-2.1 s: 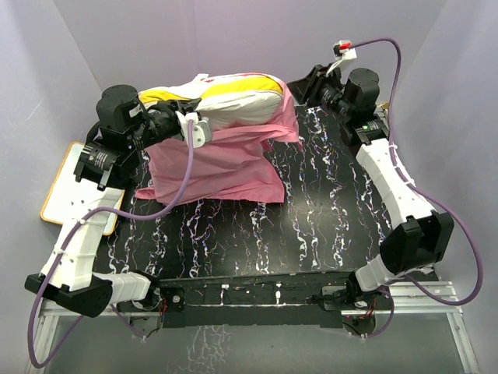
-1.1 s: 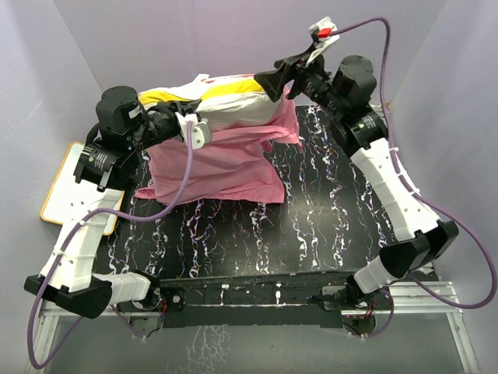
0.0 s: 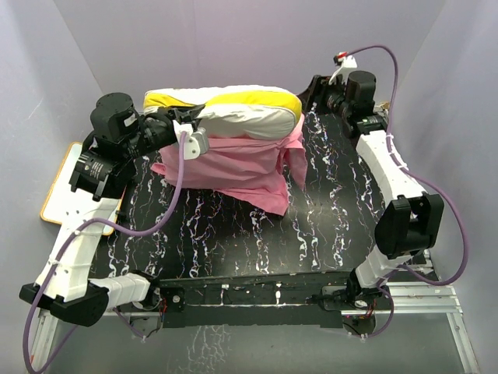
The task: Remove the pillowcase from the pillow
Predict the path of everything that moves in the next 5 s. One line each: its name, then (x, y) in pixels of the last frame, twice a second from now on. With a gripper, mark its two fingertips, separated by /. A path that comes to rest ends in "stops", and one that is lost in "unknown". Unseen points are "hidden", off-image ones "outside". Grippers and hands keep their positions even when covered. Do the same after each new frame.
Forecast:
white pillow with yellow edge: (224, 132) (226, 129) (233, 131) (235, 134) (236, 133) (237, 132) (235, 132) (257, 125) (261, 125) (266, 134) (260, 141)
pink pillowcase: (236, 164) (232, 165) (232, 167) (233, 169) (235, 169) (237, 170) (236, 169) (240, 156) (230, 166) (233, 176) (218, 165)
robot's left gripper: (204, 106)/(205, 110) (208, 100)/(209, 104) (222, 103)/(223, 106) (225, 112)/(226, 115) (231, 119)/(231, 122) (232, 116)/(232, 119) (231, 119)/(231, 122) (158, 81)/(183, 99) (178, 128)/(194, 141) (203, 146)/(204, 147) (182, 97)/(183, 99)
robot's right gripper: (296, 98)/(312, 97) (296, 64)/(320, 60) (228, 91)/(244, 60) (229, 123)/(238, 90) (232, 134)/(242, 100) (232, 136)/(244, 102) (226, 126)/(234, 106) (281, 107)/(285, 104) (275, 109)/(278, 105) (274, 117)/(277, 113) (285, 127)/(288, 124)

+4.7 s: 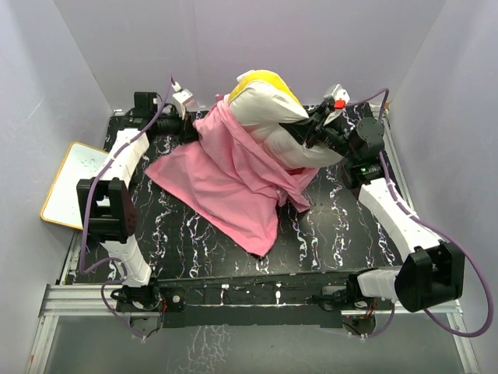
white pillow with yellow edge: (267, 135) (255, 145) (263, 145) (271, 146) (270, 149) (272, 150) (272, 152) (270, 151) (267, 148) (270, 145) (279, 136)
pink pillowcase: (230, 175) (208, 157) (210, 153) (218, 157) (219, 157) (219, 157) (219, 157) (219, 155) (219, 152) (219, 147) (208, 132)
robot's left gripper: (200, 135)/(201, 136) (181, 103)/(182, 104) (206, 140)/(207, 142) (206, 135)/(207, 136) (210, 133)/(211, 135) (210, 134)/(211, 137) (209, 133)/(210, 135) (210, 130)/(211, 132) (170, 113)/(187, 138) (162, 131)/(165, 135) (126, 86)/(127, 87)
robot's right gripper: (280, 121)/(283, 117) (284, 148)/(296, 139) (292, 143)/(317, 125) (315, 135)/(347, 122) (299, 141)/(325, 117) (303, 125)/(328, 99) (290, 151)/(307, 126) (303, 137)/(305, 134) (312, 128)/(316, 126) (311, 126)/(315, 124) (329, 110)/(333, 109)

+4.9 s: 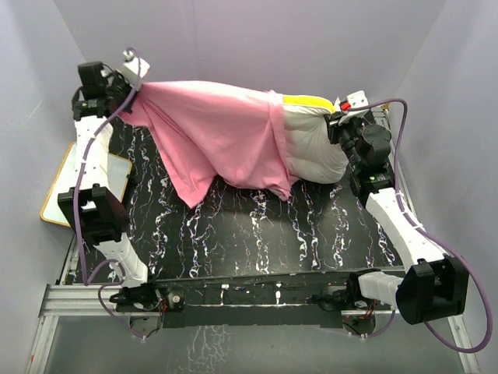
white pillow with yellow edge: (278, 138) (288, 125) (312, 117) (307, 116) (279, 154) (289, 187) (289, 187) (285, 186) (274, 185) (270, 185) (270, 185)
pink pillowcase: (214, 136) (173, 108) (123, 103) (150, 120) (187, 136) (200, 154) (200, 154) (198, 153) (191, 151) stops
robot's left gripper: (135, 93)/(136, 94) (79, 54)/(80, 54) (34, 17)/(36, 17) (164, 20)/(166, 21) (175, 74)/(177, 75) (159, 102)/(184, 114) (142, 161)/(167, 160) (146, 190)/(170, 187) (149, 191)/(173, 189) stops
robot's right gripper: (328, 112)/(332, 111) (358, 106)/(362, 106) (378, 109)/(383, 110) (341, 96)/(345, 95) (330, 119)/(335, 120) (359, 129)/(387, 142) (368, 157)/(394, 173) (357, 184)/(381, 199) (333, 178)/(359, 183) (323, 179)/(349, 179) (323, 179)/(349, 178)

